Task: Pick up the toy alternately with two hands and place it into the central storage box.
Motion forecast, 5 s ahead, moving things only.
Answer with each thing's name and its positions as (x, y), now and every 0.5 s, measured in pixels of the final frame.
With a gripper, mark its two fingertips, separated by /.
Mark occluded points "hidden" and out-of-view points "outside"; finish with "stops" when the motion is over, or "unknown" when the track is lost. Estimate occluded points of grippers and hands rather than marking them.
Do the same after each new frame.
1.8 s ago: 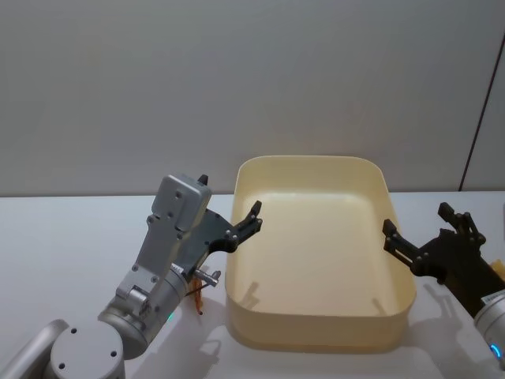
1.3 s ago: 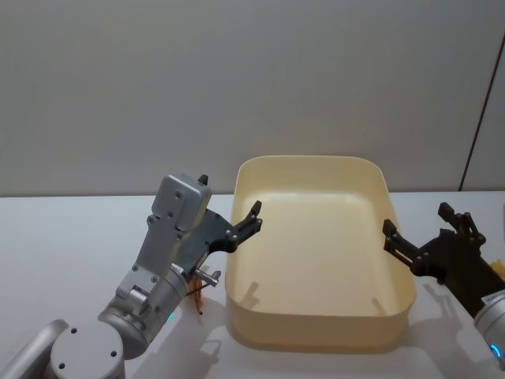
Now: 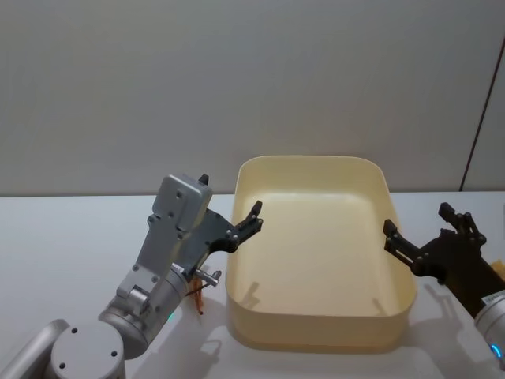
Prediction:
orange toy tiger: (192, 270) (192, 270) (192, 270) (192, 270) (192, 270) (192, 270) (192, 270) (190, 269) (193, 265) (197, 244) (221, 212)
left gripper: (205, 177)/(260, 203) (204, 177)/(259, 203) (206, 178)/(260, 205) (189, 203)/(244, 223) (166, 231)/(220, 245) (158, 246)/(210, 261) (162, 253)/(212, 268) (171, 258)/(208, 268) (178, 260)/(202, 267) (184, 241)/(204, 247) (208, 209)/(227, 217)

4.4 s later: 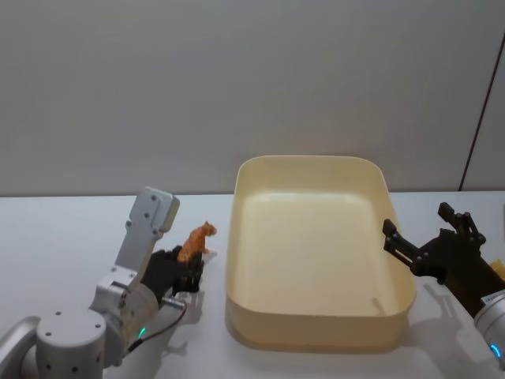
orange toy tiger: (192, 250) (216, 218) (250, 219) (274, 258) (267, 272) stops
left gripper: (179, 248)/(199, 253) (203, 215)/(223, 223) (236, 192)/(257, 204) (269, 184)/(300, 205) (279, 178)/(321, 209) (280, 177)/(324, 210) stops
right gripper: (387, 221)/(443, 205) (387, 221)/(443, 205) (388, 221)/(444, 205) (389, 221)/(445, 205) (390, 221)/(447, 205) (403, 223)/(460, 207) (457, 245)/(497, 231) (474, 264)/(503, 252) (480, 282)/(503, 271) (481, 295)/(503, 284) (482, 298)/(503, 289)

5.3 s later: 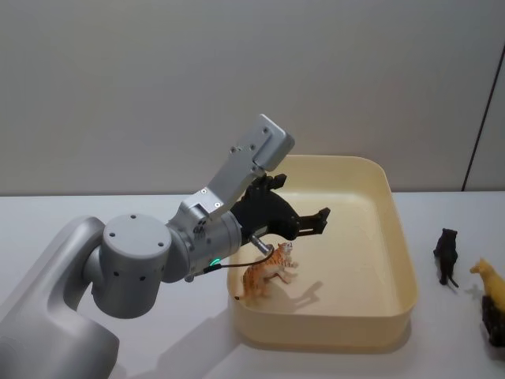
yellow toy cow: (496, 288) (478, 247) (425, 200) (367, 220) (320, 249) stops
right gripper: (486, 297)/(503, 291) (465, 255)/(488, 249) (412, 210)/(435, 204) (383, 195)/(417, 187) (374, 194)/(418, 183) (420, 216)/(462, 205) (466, 238)/(503, 227) (450, 247)/(500, 235) (436, 250)/(490, 239) (426, 245)/(472, 238) (427, 240)/(459, 235)

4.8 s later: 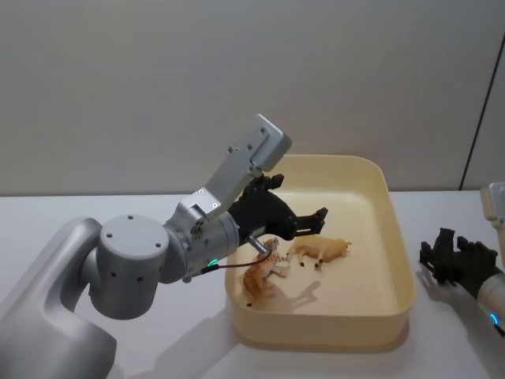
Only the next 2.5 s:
black toy panther: (443, 254) (443, 245) (445, 214) (421, 183) (378, 225) (358, 262)
right gripper: (424, 243)/(461, 238) (432, 235)/(457, 231) (437, 204)/(457, 201) (412, 175)/(432, 171) (360, 172)/(387, 165) (322, 179)/(363, 166)

